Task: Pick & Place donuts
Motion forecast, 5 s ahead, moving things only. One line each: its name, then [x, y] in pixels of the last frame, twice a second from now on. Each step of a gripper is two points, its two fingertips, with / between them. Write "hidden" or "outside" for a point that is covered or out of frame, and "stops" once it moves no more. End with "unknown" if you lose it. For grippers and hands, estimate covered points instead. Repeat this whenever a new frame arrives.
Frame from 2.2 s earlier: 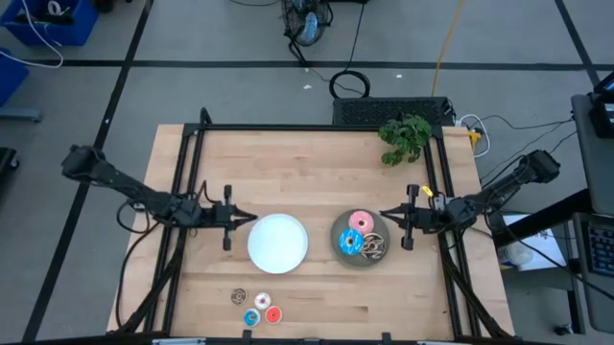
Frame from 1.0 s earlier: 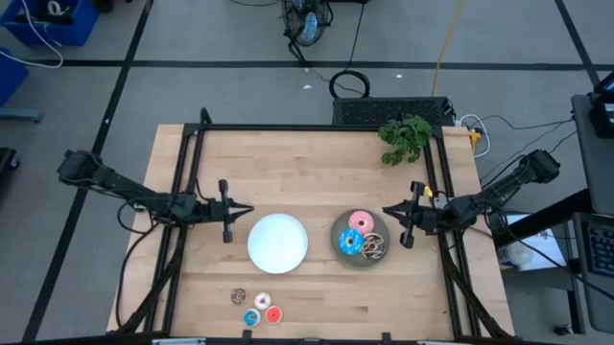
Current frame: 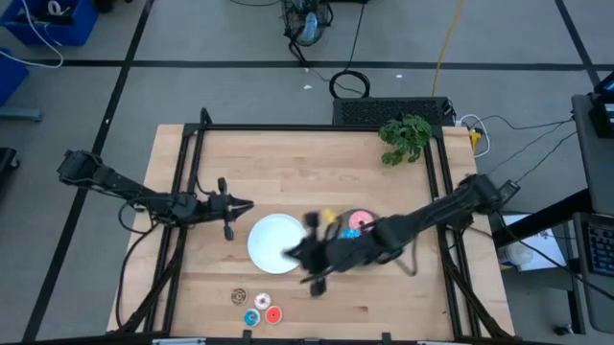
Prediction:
robot's left gripper: [255, 203]/[255, 205] [255, 203]/[256, 206] [255, 204]/[256, 207] [255, 204]/[256, 207] [255, 205]/[256, 207] [255, 204]/[256, 207] [255, 203]/[255, 205] [256, 214]/[256, 215] [239, 250]/[240, 253] [239, 271]/[240, 286] [237, 279]/[238, 294]
robot's right gripper: [285, 252]/[285, 252] [274, 288]/[274, 288] [276, 305]/[275, 305] [271, 307]/[270, 305] [281, 293]/[281, 292] [363, 229]/[363, 229] [382, 217]/[382, 217] stops

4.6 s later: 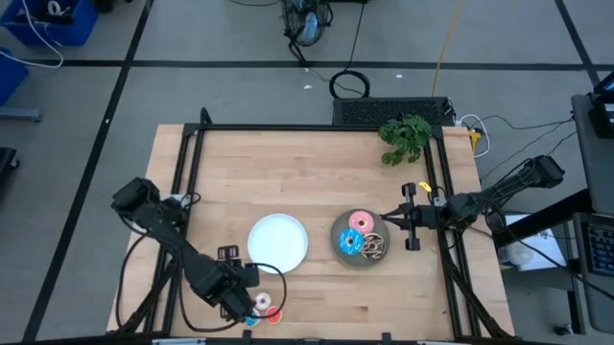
robot's left gripper: [238, 273]/[238, 288] [237, 281]/[238, 296] [238, 281]/[238, 296] [241, 282]/[240, 297] [238, 281]/[238, 295] [242, 286]/[241, 299] [244, 287]/[243, 288] [267, 231]/[266, 232] [276, 225]/[276, 225] [273, 230]/[272, 233] [280, 217]/[279, 233]

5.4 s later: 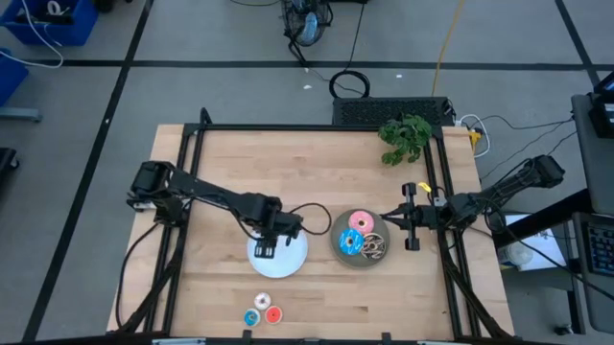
robot's left gripper: [276, 224]/[274, 239] [275, 232]/[274, 238] [277, 222]/[274, 245] [277, 235]/[277, 237] [279, 231]/[275, 245] [279, 223]/[278, 238] [280, 226]/[280, 240] [281, 219]/[284, 233] [284, 218]/[288, 233] [283, 227]/[286, 242] [271, 209]/[275, 225]
robot's right gripper: [380, 216]/[380, 216] [380, 216]/[380, 216] [380, 216]/[380, 216] [380, 216]/[380, 216] [380, 216]/[380, 216] [353, 231]/[353, 231] [303, 243]/[303, 243] [299, 234]/[299, 234] [290, 240]/[290, 240] [289, 240]/[289, 240] [305, 247]/[305, 247]

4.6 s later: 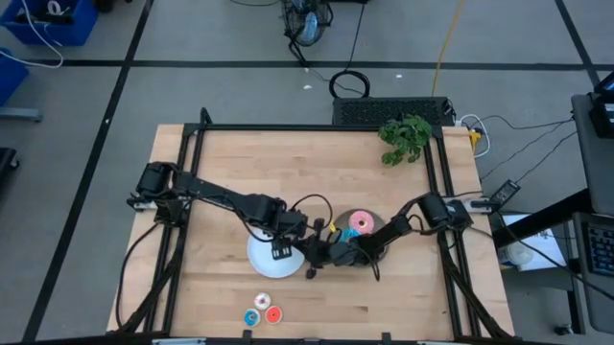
robot's left gripper: [284, 225]/[286, 240] [267, 209]/[271, 225] [250, 214]/[254, 231] [248, 249]/[249, 266] [252, 271]/[253, 289] [261, 284]/[262, 302] [257, 280]/[259, 297] [260, 283]/[263, 300] [259, 285]/[262, 301] [264, 295]/[264, 295] [260, 270]/[260, 272]
robot's right gripper: [289, 241]/[289, 241] [318, 245]/[318, 245] [370, 234]/[370, 234] [381, 230]/[381, 230] [385, 231]/[385, 231] stops

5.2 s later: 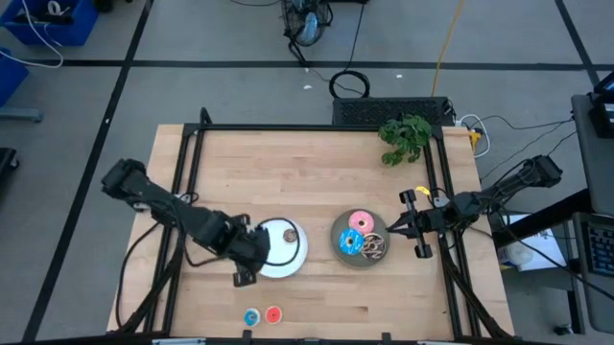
robot's left gripper: [256, 256]/[256, 257] [253, 248]/[253, 249] [268, 230]/[268, 231] [268, 236]/[268, 240] [270, 223]/[270, 244] [247, 224]/[251, 241] [238, 255]/[238, 256] [246, 263]/[246, 264] [260, 292]/[260, 293] [258, 313]/[259, 316] [259, 305]/[260, 320]

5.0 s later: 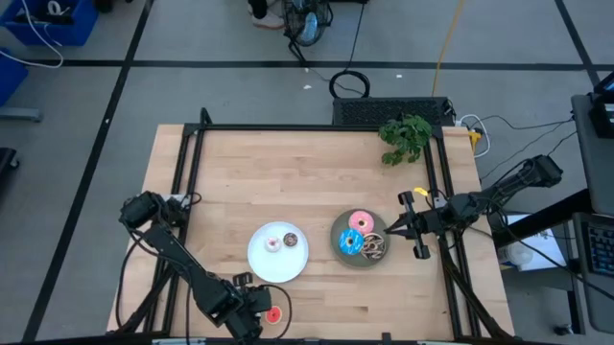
robot's left gripper: [259, 305]/[260, 320] [254, 309]/[255, 323] [249, 300]/[253, 319] [248, 303]/[252, 319] [249, 302]/[252, 318] [244, 293]/[249, 309] [254, 307]/[255, 314] [245, 296]/[245, 297] [236, 270]/[236, 271] [260, 257]/[260, 257] [266, 260]/[266, 261]

